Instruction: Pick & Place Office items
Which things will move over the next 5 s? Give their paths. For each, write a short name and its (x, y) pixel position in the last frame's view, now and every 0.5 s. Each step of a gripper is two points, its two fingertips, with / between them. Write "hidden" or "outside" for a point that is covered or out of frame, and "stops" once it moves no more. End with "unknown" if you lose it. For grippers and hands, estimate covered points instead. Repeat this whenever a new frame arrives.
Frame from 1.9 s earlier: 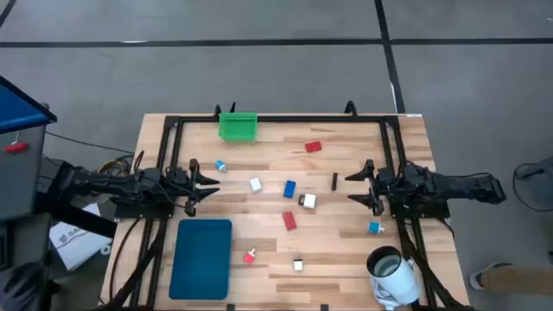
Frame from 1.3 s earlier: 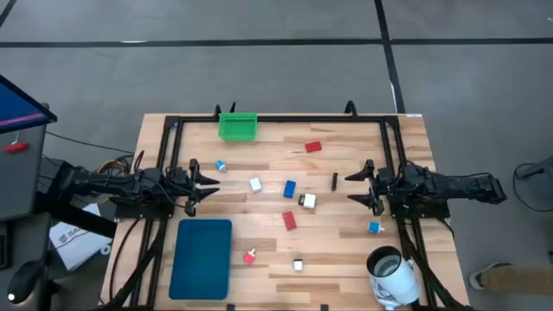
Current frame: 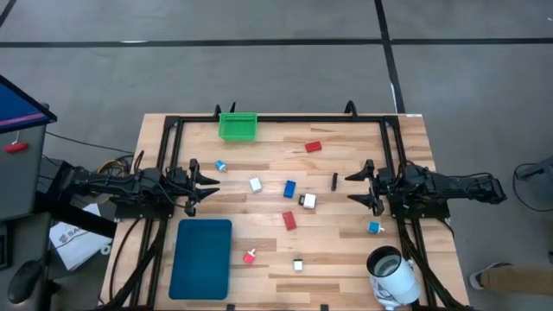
robot's left gripper: (220, 183)/(220, 188) (218, 174)/(218, 180) (209, 163)/(206, 165) (212, 151)/(210, 152) (217, 154)/(216, 155) (209, 127)/(209, 131) (221, 106)/(224, 110) (221, 126)/(224, 130) stops
robot's right gripper: (347, 196)/(344, 180) (347, 196)/(344, 180) (346, 193)/(344, 178) (357, 169)/(350, 165) (391, 147)/(377, 141) (390, 129)/(376, 121) (343, 133)/(355, 135) (338, 166)/(355, 166) (332, 180)/(348, 182) (327, 186)/(343, 187) (332, 187)/(336, 187)

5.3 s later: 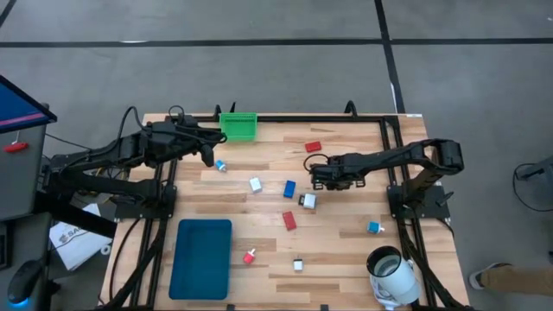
black rectangular box: (334, 181) (321, 183) (310, 181) (300, 179) (293, 177) (290, 175) (285, 166) (253, 140) (228, 141) (229, 136) (235, 126)
robot's left gripper: (223, 130)/(226, 133) (239, 152)/(240, 156) (284, 160)/(284, 165) (291, 171)/(288, 175) (291, 171)/(288, 175) (290, 173)/(289, 175) (290, 168)/(289, 169) (253, 134)/(254, 135) (222, 141)/(224, 141) (229, 121)/(231, 121) (227, 117)/(229, 117)
robot's right gripper: (333, 184)/(335, 184) (322, 192)/(323, 191) (313, 192)/(314, 191) (301, 190)/(301, 190) (294, 186)/(294, 185) (291, 182)/(291, 181) (290, 180)/(291, 178) (300, 192)/(305, 189) (307, 195)/(313, 192) (306, 191)/(313, 188) (307, 188)/(314, 185)

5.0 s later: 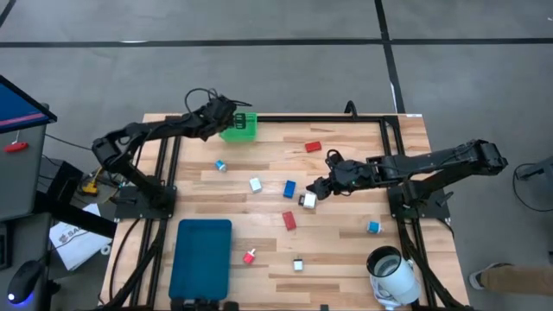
robot's left gripper: (227, 117)/(229, 117) (224, 123)/(226, 123) (223, 123)/(226, 123) (224, 124)/(228, 124) (232, 121)/(238, 122) (245, 154)/(249, 160) (248, 170)/(251, 176) (249, 171)/(253, 177) (250, 169)/(254, 175) stops
robot's right gripper: (307, 188)/(314, 185) (307, 185)/(315, 182) (307, 185)/(314, 182) (307, 187)/(314, 184) (311, 187)/(320, 185) (320, 178)/(330, 178) (316, 172)/(325, 167) (322, 160)/(322, 149) (318, 156)/(318, 144) (313, 153)/(313, 143) (311, 149)/(311, 139)

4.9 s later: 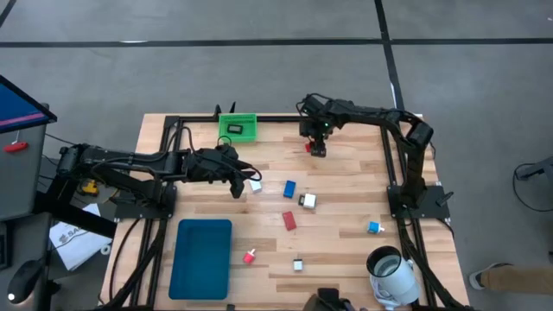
red rectangular box: (313, 147) (313, 147) (313, 147) (308, 154) (297, 168) (287, 181) (276, 175) (266, 175) (263, 177) (254, 178) (240, 142)
robot's left gripper: (252, 166)/(256, 172) (253, 168)/(256, 174) (254, 169)/(257, 175) (254, 171)/(257, 178) (259, 177)/(260, 186) (266, 166)/(265, 181) (267, 165)/(266, 180) (267, 168)/(266, 178) (265, 174)/(264, 177) (255, 179)/(254, 183) (234, 132)/(236, 133)
robot's right gripper: (311, 149)/(312, 139) (312, 151)/(311, 141) (311, 154)/(311, 145) (304, 157)/(305, 151) (293, 170)/(292, 169) (284, 180)/(280, 180) (271, 175)/(268, 174) (262, 172)/(258, 172) (261, 171)/(258, 171) (265, 135)/(261, 135) (280, 127)/(279, 127)

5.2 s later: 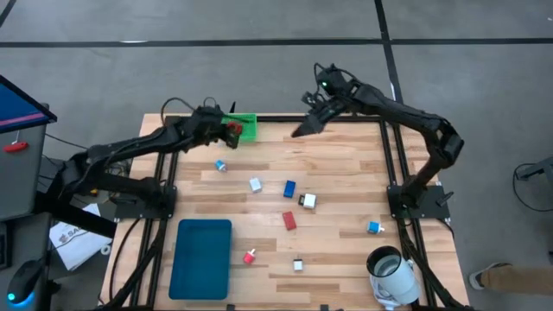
robot's left gripper: (232, 126)/(235, 127) (242, 122)/(244, 122) (238, 120)/(241, 121) (237, 118)/(242, 119) (245, 120)/(250, 127) (247, 151)/(250, 161) (252, 157)/(254, 167) stops
robot's right gripper: (293, 137)/(294, 135) (317, 141)/(321, 137) (319, 148)/(324, 144) (318, 151)/(324, 146) (317, 184)/(325, 177) (304, 191)/(310, 183) (297, 202)/(301, 190) (300, 208)/(303, 196) (299, 200)/(303, 189) (301, 203)/(305, 192) (304, 205)/(308, 194)

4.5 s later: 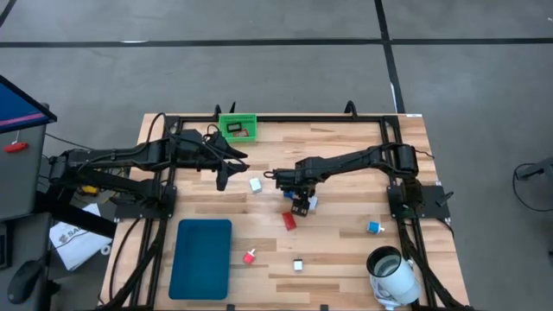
small black box: hidden hidden hidden (281, 162) (269, 151) (263, 139) (264, 136) (262, 136) (259, 138) (250, 138) (237, 134)
white cube: (311, 202) (315, 201) (314, 192) (311, 178) (312, 173) stops
robot's left gripper: (248, 156)/(250, 166) (248, 156)/(250, 166) (248, 156)/(250, 166) (247, 159)/(249, 168) (257, 153)/(259, 162) (255, 141)/(262, 148) (257, 141)/(264, 147) (259, 140)/(266, 146) (258, 142)/(265, 146) (258, 143)/(259, 144) (228, 134)/(230, 135)
robot's right gripper: (301, 203)/(305, 192) (304, 205)/(308, 194) (296, 199)/(298, 193) (275, 163)/(278, 158) (259, 145)/(262, 142) (257, 134)/(261, 131) (259, 129)/(263, 126) (256, 134)/(259, 130) (251, 138)/(255, 135) (252, 137)/(255, 133) (276, 113)/(279, 109)

